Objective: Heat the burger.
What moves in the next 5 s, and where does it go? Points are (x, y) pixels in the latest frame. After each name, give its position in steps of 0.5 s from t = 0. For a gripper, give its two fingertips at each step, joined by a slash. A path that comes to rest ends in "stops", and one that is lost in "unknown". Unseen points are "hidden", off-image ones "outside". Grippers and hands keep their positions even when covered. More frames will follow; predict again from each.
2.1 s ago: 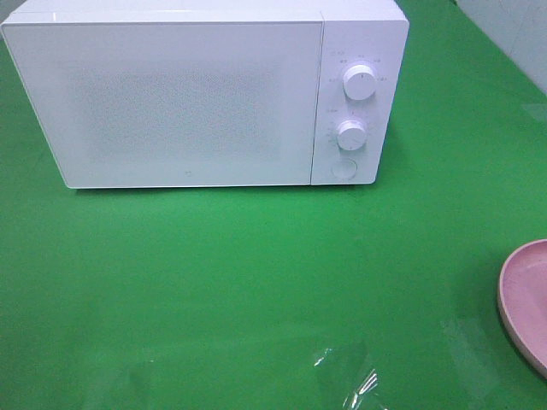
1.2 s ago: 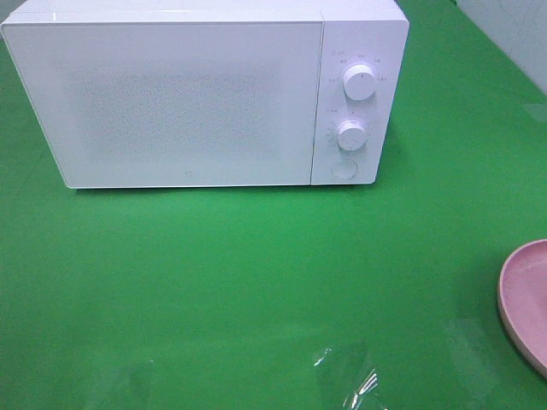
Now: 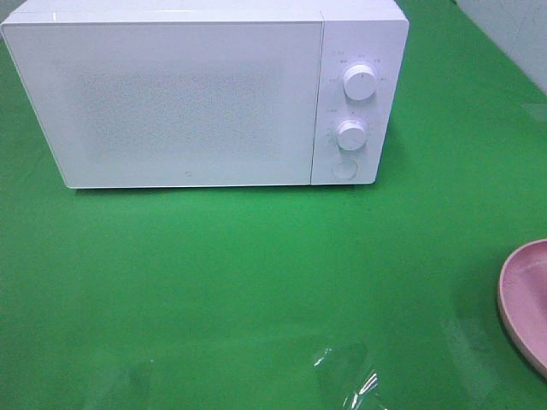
black robot gripper: outside outside outside outside outside (414, 195)/(421, 195) (402, 187)/(408, 187) (381, 181)/(388, 181) (373, 180)/(379, 181) (373, 179)/(379, 182) (372, 185)/(375, 189)

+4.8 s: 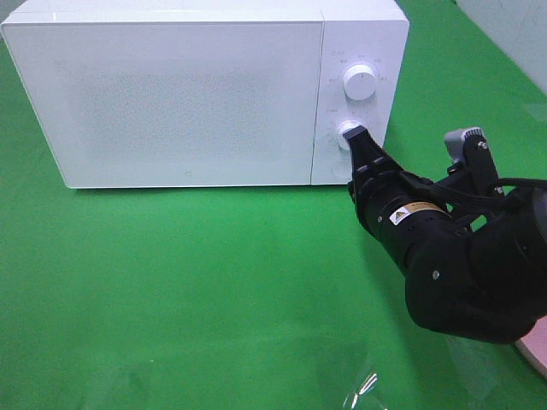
white microwave door: (177, 109) (177, 109) (177, 109) (177, 109) (177, 109) (177, 109) (177, 109) (174, 116) (144, 157) (103, 189) (84, 201)
black robot gripper: (373, 181)/(378, 185) (369, 190)/(371, 195) (363, 179)/(364, 184) (358, 170)/(358, 175) (352, 167)/(352, 172) (348, 166)/(348, 171) (344, 165)/(344, 170) (342, 164)/(342, 169) (342, 164)/(342, 169) (342, 164)/(342, 169) (343, 157)/(343, 162)

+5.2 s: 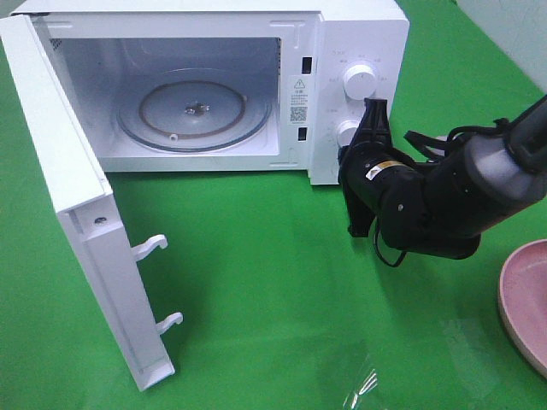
black robot gripper: (344, 153)/(344, 158) (327, 183)/(328, 188) (324, 215)/(327, 219) (345, 259)/(350, 260) (386, 263)/(398, 261) (419, 272)/(455, 266) (486, 287)/(526, 274) (500, 311)/(538, 297) (479, 338)/(525, 321) (469, 343)/(525, 320) (478, 345)/(525, 324)

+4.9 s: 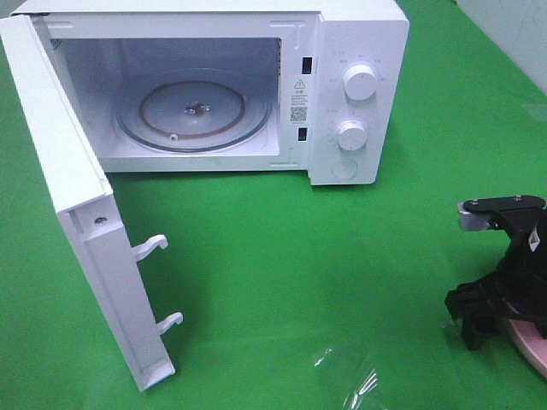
pink plate: (545, 309) (545, 311) (545, 311) (545, 303) (545, 290) hidden hidden (545, 249) (545, 255) (543, 254) (517, 244)
burger: hidden hidden hidden hidden hidden hidden hidden hidden hidden (545, 215) (527, 206)
black robot gripper: (472, 347)/(528, 323) (504, 340)/(515, 331) (504, 341)/(515, 331) (513, 337)/(523, 327) (529, 326)/(536, 315) (545, 314)/(545, 304) (545, 313)/(545, 303) (545, 308)/(545, 296) (539, 311)/(544, 297) (528, 302)/(532, 286) (514, 287)/(518, 270)

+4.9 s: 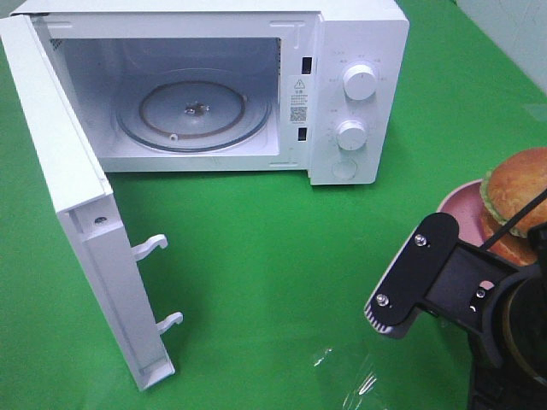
pink plate: (526, 246) (478, 238) (431, 230) (382, 223) (335, 220) (326, 212) (315, 214) (323, 210) (311, 209) (287, 198) (263, 182)
burger: (540, 208) (473, 197) (409, 186) (347, 180) (296, 180) (286, 177) (273, 184) (281, 178) (269, 179) (248, 169) (229, 153)
black robot gripper: (518, 296)/(522, 279) (498, 252)/(502, 233) (467, 222)/(471, 202) (420, 213)/(422, 193) (378, 206)/(377, 188) (376, 190)/(374, 172) (376, 184)/(374, 168) (384, 180)/(382, 164) (369, 178)/(368, 161) (340, 162)/(338, 146) (311, 142)/(309, 127)

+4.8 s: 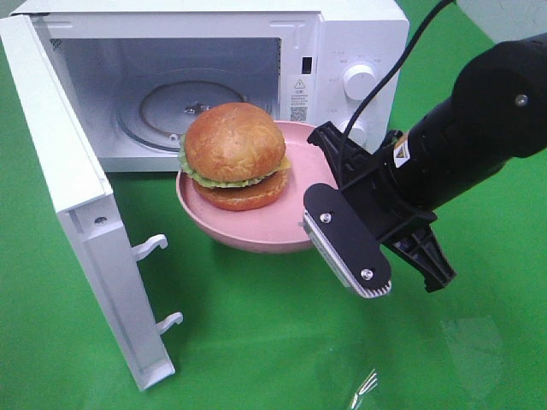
pink plate: (269, 185) (255, 177) (240, 168) (220, 159) (203, 142) (197, 128) (199, 123) (199, 117) (200, 112) stops
burger: (234, 156) (222, 147) (211, 139) (194, 129) (181, 112) (178, 98) (180, 97) (178, 93) (180, 85) (182, 78) (182, 80)
black robot gripper: (319, 146)/(317, 131) (299, 136)/(297, 121) (279, 126)/(277, 112) (256, 117)/(254, 103) (239, 103)/(237, 89) (230, 92)/(228, 79) (224, 92)/(223, 79) (219, 90)/(217, 78) (220, 85)/(218, 73) (220, 80)/(219, 68) (219, 92)/(219, 64)

